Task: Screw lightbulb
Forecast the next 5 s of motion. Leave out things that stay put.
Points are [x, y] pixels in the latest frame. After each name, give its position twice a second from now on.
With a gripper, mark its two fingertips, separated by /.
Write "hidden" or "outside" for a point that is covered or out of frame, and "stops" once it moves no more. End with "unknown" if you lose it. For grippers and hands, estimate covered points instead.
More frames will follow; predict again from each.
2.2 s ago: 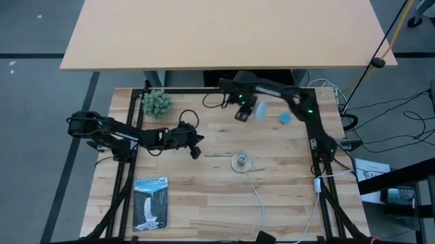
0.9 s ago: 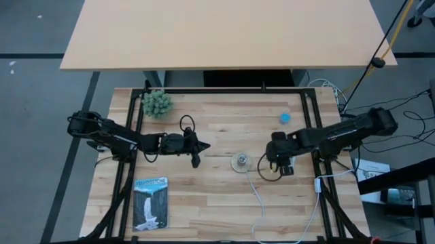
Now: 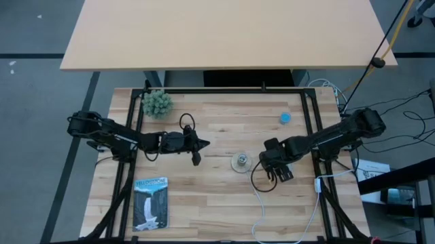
white light bulb: [279, 165] [277, 163] [277, 163] [273, 158] [265, 159] [260, 160] [260, 158] [260, 153] [254, 150] [247, 147] [243, 151]
robot's left gripper: [210, 143]/[210, 143] [210, 143]/[210, 143] [210, 143]/[210, 143] [210, 143]/[210, 143] [210, 143]/[210, 143] [210, 143]/[210, 143] [210, 143]/[210, 143] [210, 143]/[210, 143] [210, 143]/[210, 143] [215, 149]/[215, 149] [233, 151]/[233, 151]
robot's right gripper: [274, 168]/[271, 159] [285, 166]/[285, 160] [283, 177]/[283, 177] [290, 156]/[290, 156] [284, 160]/[284, 160] [271, 164]/[276, 160] [260, 162]/[268, 156] [261, 160]/[265, 156] [253, 146]/[256, 141] [243, 152]/[244, 146] [239, 158]/[240, 152]

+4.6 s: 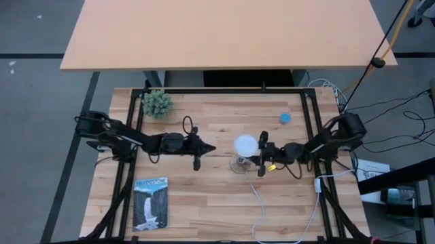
white light bulb: [246, 147] [242, 151] [241, 151] [242, 152] [243, 151] [244, 151] [243, 144] [241, 137] stops
robot's left gripper: [216, 149]/[216, 149] [235, 151]/[235, 151] [239, 149]/[239, 149] [240, 148]/[240, 148] [240, 149]/[240, 149] [240, 150]/[240, 150] [238, 148]/[238, 148] [238, 146]/[238, 146] [238, 145]/[238, 145] [236, 153]/[236, 153] [236, 153]/[236, 153]
robot's right gripper: [241, 154]/[242, 148] [239, 158]/[240, 152] [239, 158]/[240, 151] [239, 159]/[239, 152] [240, 160]/[241, 151] [244, 161]/[245, 152] [246, 161]/[247, 151] [247, 157]/[248, 149] [245, 144]/[250, 137] [237, 146]/[240, 138] [244, 138]/[246, 133]

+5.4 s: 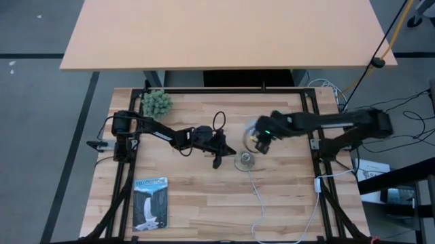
white light bulb: [256, 129] [252, 140] [247, 149] stops
robot's left gripper: [236, 154]/[236, 154] [237, 155]/[237, 155] [238, 155]/[238, 155] [239, 150]/[239, 154] [241, 146]/[241, 150] [241, 146]/[241, 151] [239, 154]/[239, 158] [238, 156]/[238, 158] [240, 160]/[240, 160] stops
robot's right gripper: [257, 136]/[260, 131] [250, 150]/[251, 144] [244, 156]/[245, 150] [242, 157]/[243, 151] [242, 157]/[243, 149] [242, 159]/[243, 150] stops

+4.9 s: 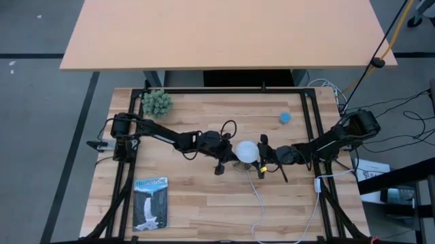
white light bulb: [247, 152] [246, 152] [246, 152] [245, 152] [246, 152] [246, 152] [246, 152] [246, 151] [247, 151] [247, 151] [239, 173]
robot's left gripper: [239, 160]/[239, 160] [240, 159]/[240, 159] [239, 159]/[239, 159] [237, 163]/[237, 163] [238, 170]/[238, 170] [241, 168]/[241, 168] [242, 163]/[242, 163] [242, 160]/[242, 160] stops
robot's right gripper: [242, 160]/[243, 151] [244, 161]/[245, 153] [247, 160]/[248, 152] [253, 154]/[255, 148] [255, 147]/[255, 147] [253, 146]/[253, 146] [245, 147]/[245, 147] [244, 151]/[244, 151] [245, 153]/[245, 153] stops

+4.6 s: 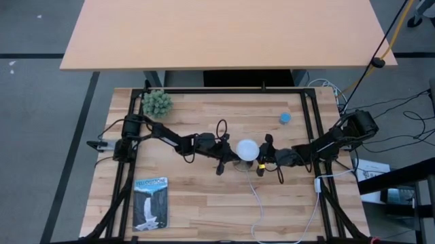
white light bulb: [247, 150] [236, 179] [227, 206] [222, 231] [223, 231] [223, 232] stops
robot's left gripper: [241, 159]/[241, 159] [241, 157]/[241, 157] [240, 154]/[240, 154] [233, 139]/[233, 139] [217, 143]/[217, 143] [217, 149]/[220, 155] [209, 172]/[212, 179] [213, 196]/[216, 203] [208, 218]/[210, 226] [209, 217]/[213, 224] [212, 225]/[215, 232]
robot's right gripper: [246, 152]/[246, 152] [249, 154]/[249, 154] [253, 152]/[253, 152] [256, 152]/[256, 152] [261, 156]/[261, 156] [262, 154]/[262, 154] [262, 154]/[262, 154] [264, 157]/[264, 157] [264, 159]/[264, 159] [263, 158]/[263, 158] [263, 163]/[263, 163]

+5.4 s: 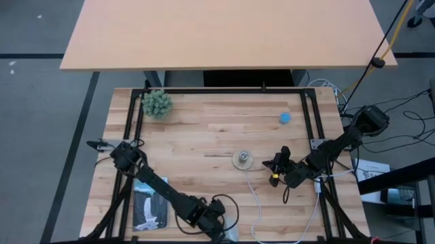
white light bulb: [229, 232] [228, 225] [225, 216] [225, 208] [225, 186] [227, 174] stops
robot's left gripper: [217, 219]/[220, 225] [219, 201]/[224, 207] [217, 215]/[222, 221] [216, 212]/[221, 217] [213, 188]/[218, 192] [215, 177]/[220, 181] [217, 178]/[222, 183] stops

